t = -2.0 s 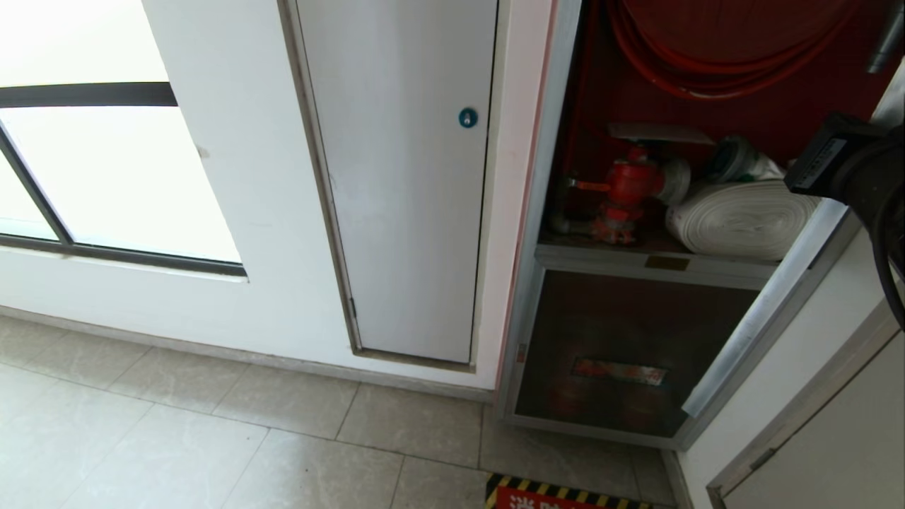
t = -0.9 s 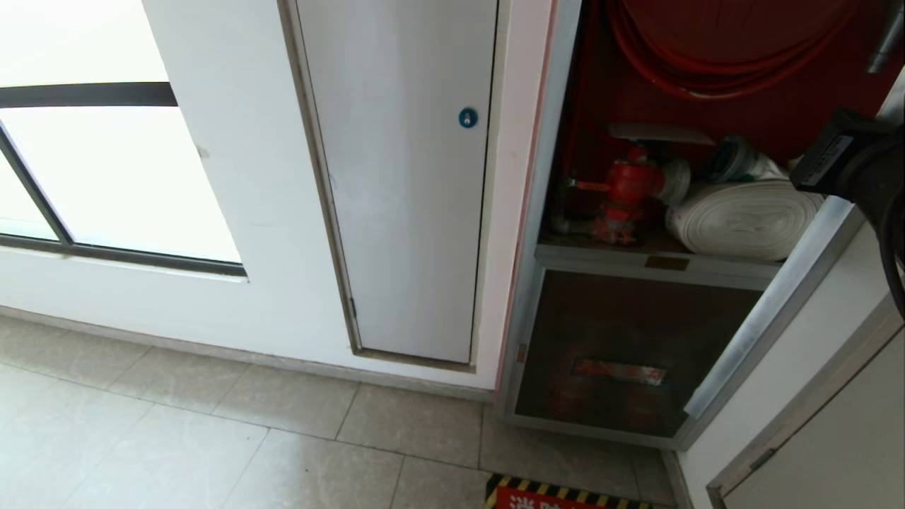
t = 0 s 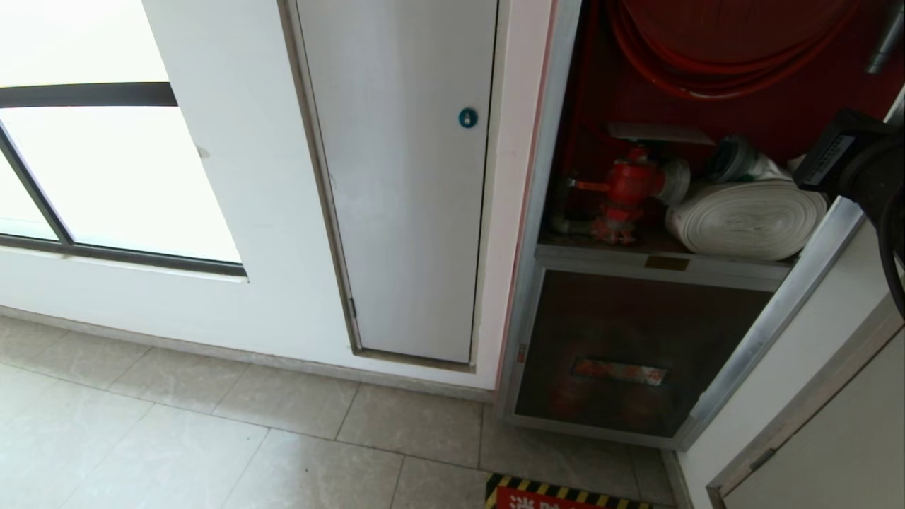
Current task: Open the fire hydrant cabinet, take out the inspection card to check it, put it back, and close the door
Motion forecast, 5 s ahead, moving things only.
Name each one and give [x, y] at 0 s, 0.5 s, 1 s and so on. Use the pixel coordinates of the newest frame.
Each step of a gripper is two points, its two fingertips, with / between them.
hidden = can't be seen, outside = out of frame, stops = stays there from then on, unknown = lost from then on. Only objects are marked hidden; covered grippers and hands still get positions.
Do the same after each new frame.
metal-framed glass cabinet door: [824, 233] [830, 236] [836, 247] [841, 258] [847, 268] [851, 277] [855, 284] [859, 289] [863, 290] [867, 288] [868, 283]
robot's right gripper: [865, 109]/[867, 109] [868, 110]/[871, 110] [889, 109]/[892, 109] outside outside outside outside outside outside outside outside

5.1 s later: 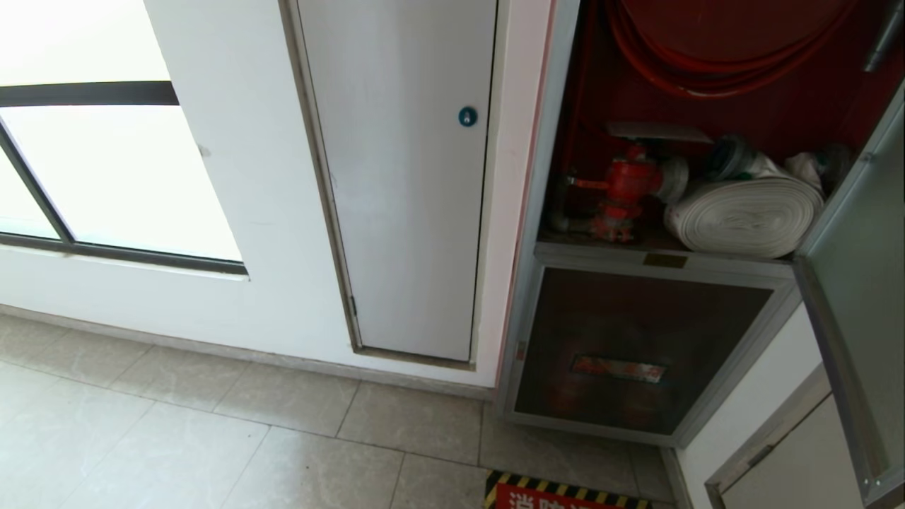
metal-framed glass cabinet door: [868, 283] [870, 272] [870, 262] stops

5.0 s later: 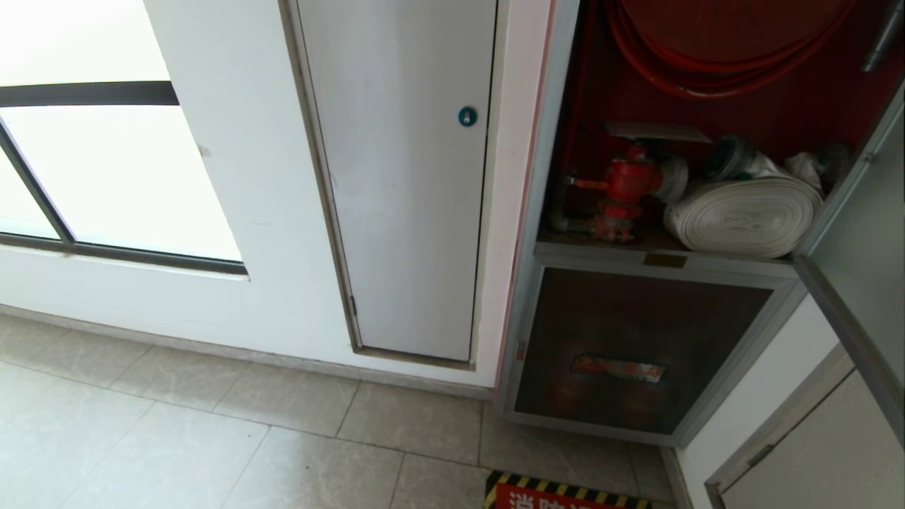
metal-framed glass cabinet door: [870, 256] [870, 256] [877, 273] [889, 303] [901, 334] hidden hidden hidden hidden hidden hidden
inspection card in plastic sleeve: [660, 134] [660, 134] [671, 139] [700, 154] [738, 173] [785, 197] [824, 218] stops

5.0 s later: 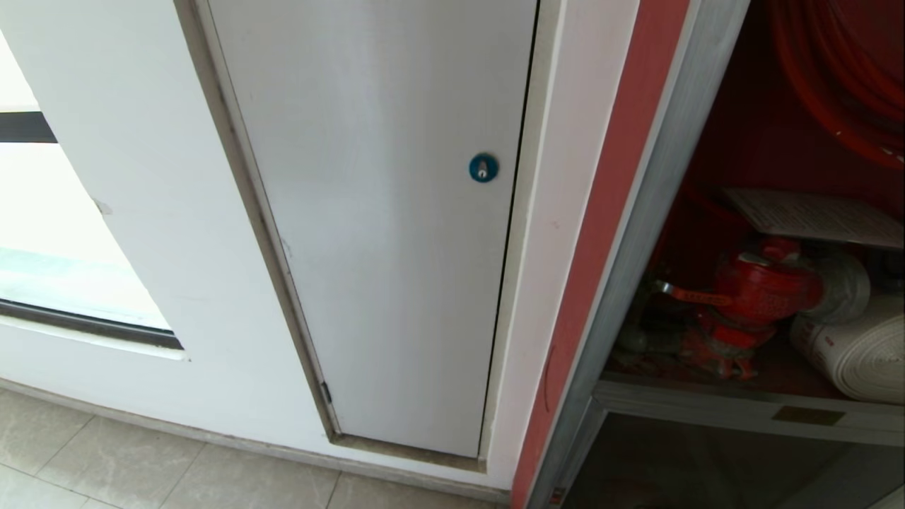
robot's right gripper: outside outside outside outside outside outside outside outside outside [901, 289]/outside outside

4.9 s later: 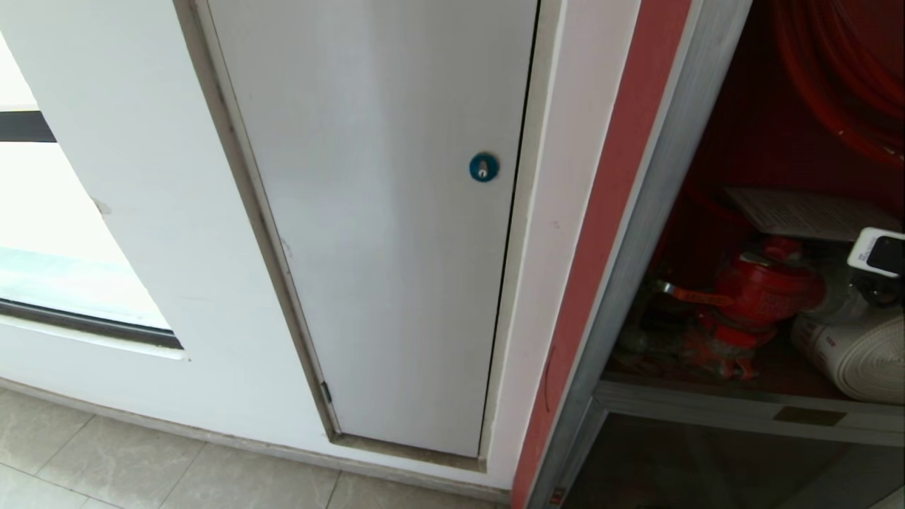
inspection card in plastic sleeve: [822, 218] [841, 210] [834, 218] [846, 234] [851, 240] [850, 247] [880, 212] [898, 134] hidden [880, 247] [862, 274]

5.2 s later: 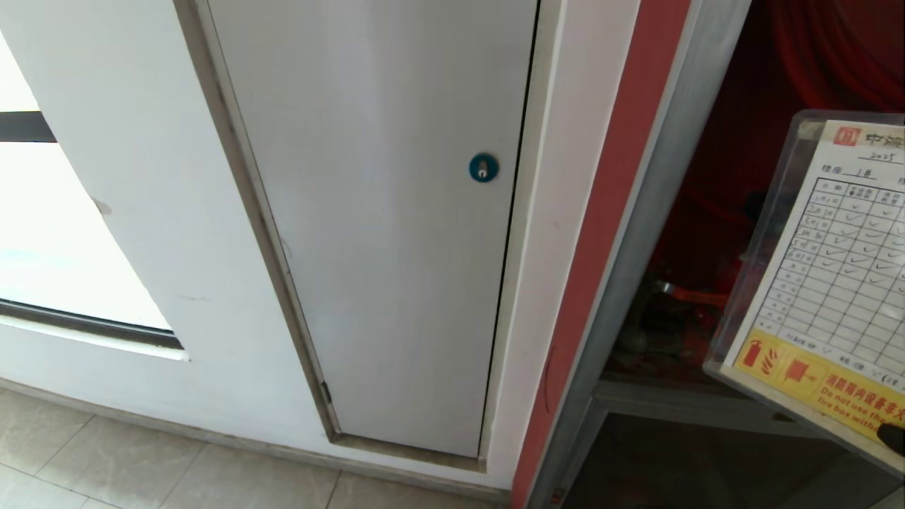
inspection card in plastic sleeve: [851, 290] [815, 263] [743, 258] [669, 254] [594, 250] [574, 281] [544, 304] [523, 328] [528, 342] [558, 336] [609, 325]
robot's right gripper: outside [876, 403]/[875, 400] [785, 332]/[782, 330] [714, 265]/[711, 265] [648, 346]/[645, 345] [636, 385]/[633, 383] [608, 420]/[606, 418] [598, 450]/[595, 447] [603, 482]/[601, 478] [640, 499]/[636, 495] outside

